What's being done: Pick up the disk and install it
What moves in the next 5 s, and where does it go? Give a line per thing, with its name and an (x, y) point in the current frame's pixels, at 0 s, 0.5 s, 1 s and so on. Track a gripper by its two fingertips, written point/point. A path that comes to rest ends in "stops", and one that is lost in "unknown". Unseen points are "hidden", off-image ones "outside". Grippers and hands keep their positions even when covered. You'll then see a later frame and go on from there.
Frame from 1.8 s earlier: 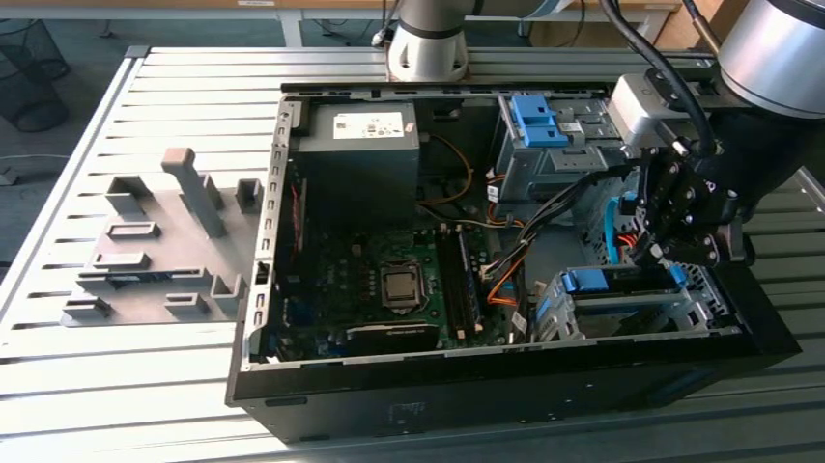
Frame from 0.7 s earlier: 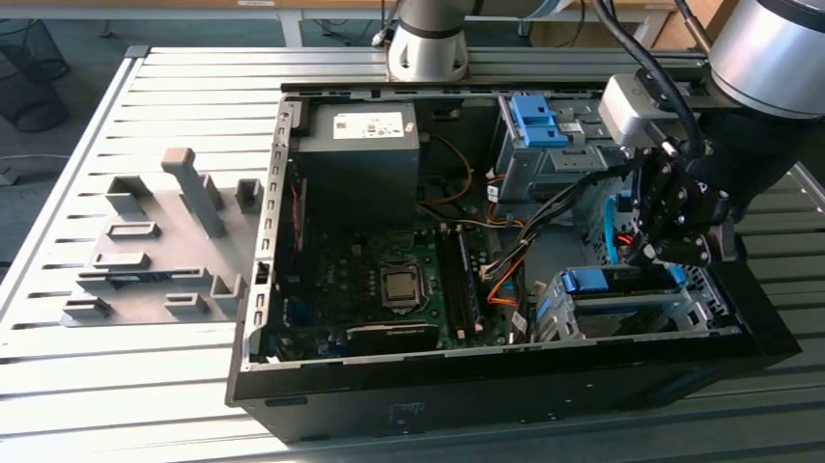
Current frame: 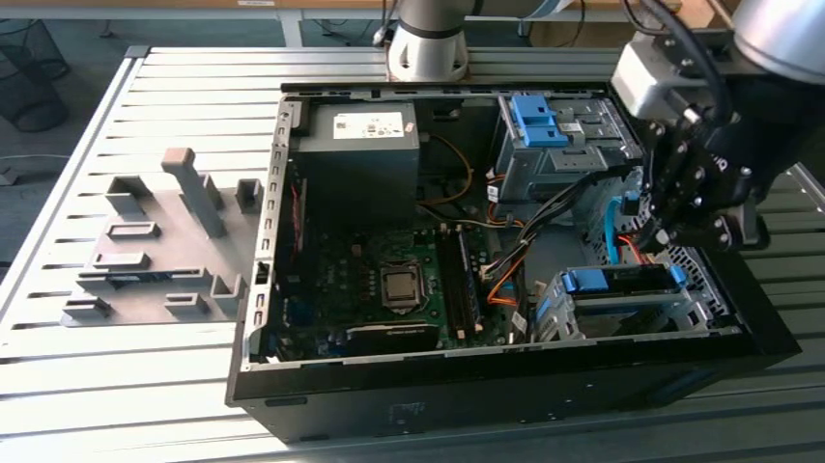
gripper: (651, 246)/(652, 246) (659, 236)/(659, 237) (649, 237)/(649, 237) (651, 231)/(652, 231) (651, 224)/(652, 224) (643, 221)/(643, 222) (635, 209)/(635, 209) (631, 196)/(631, 196) (633, 192)/(633, 193) stops

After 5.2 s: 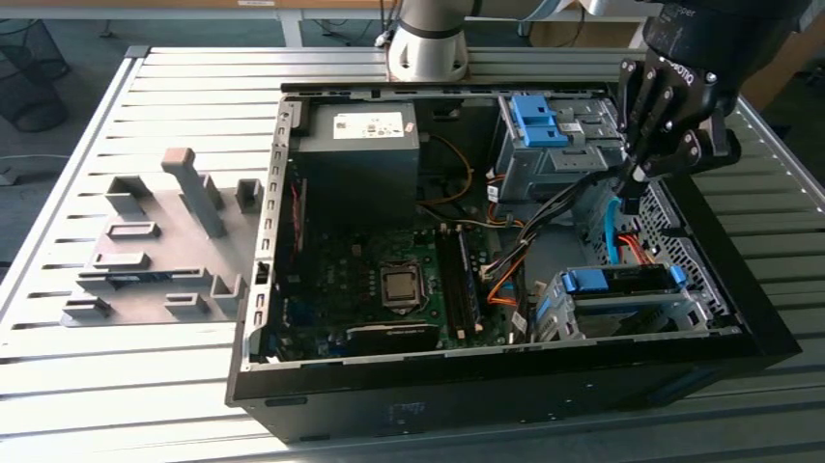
gripper: (631, 189)/(631, 190) (630, 189)/(633, 195) (628, 187)/(632, 193) (630, 194)/(634, 199) (630, 197)/(634, 202) (630, 198)/(634, 204) (630, 199)/(634, 204) (630, 198)/(634, 204) (627, 193)/(638, 209) stops

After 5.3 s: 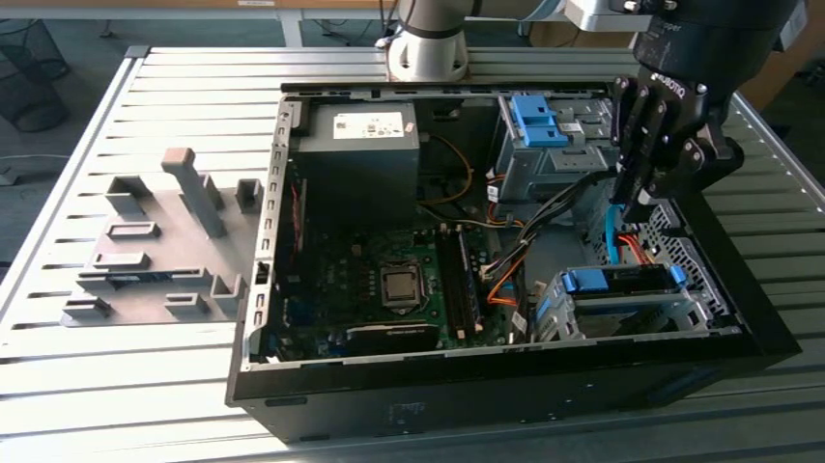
gripper: (628, 201)/(639, 217) (632, 209)/(637, 215) (633, 213)/(636, 219) (632, 215)/(636, 221) (632, 215)/(636, 221) (632, 215)/(636, 221) (633, 217)/(637, 223) (628, 213)/(631, 219) (623, 206)/(626, 213) (624, 215)/(628, 222) (626, 225)/(629, 232)

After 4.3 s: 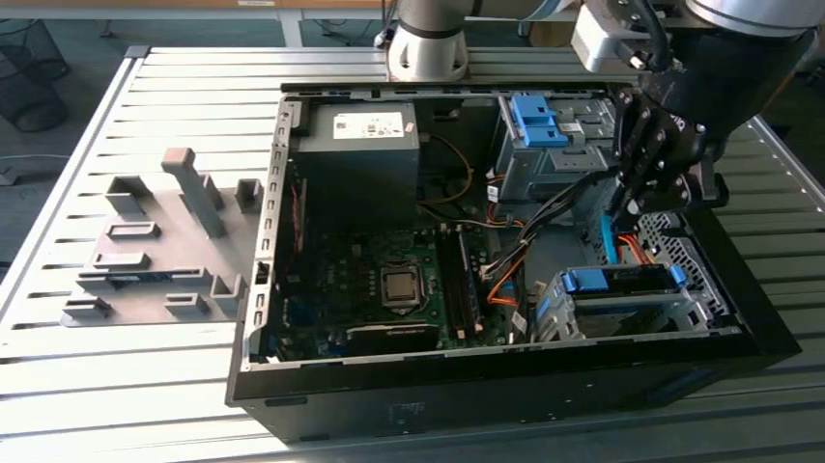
gripper: (623, 211)/(627, 218) (626, 222)/(629, 228) (625, 227)/(629, 234) (622, 221)/(625, 228) (624, 227)/(627, 234) (627, 237)/(630, 244) (629, 245)/(632, 252) (630, 245)/(634, 252) (634, 246)/(637, 254) (634, 252)/(637, 259) (633, 255)/(635, 262)

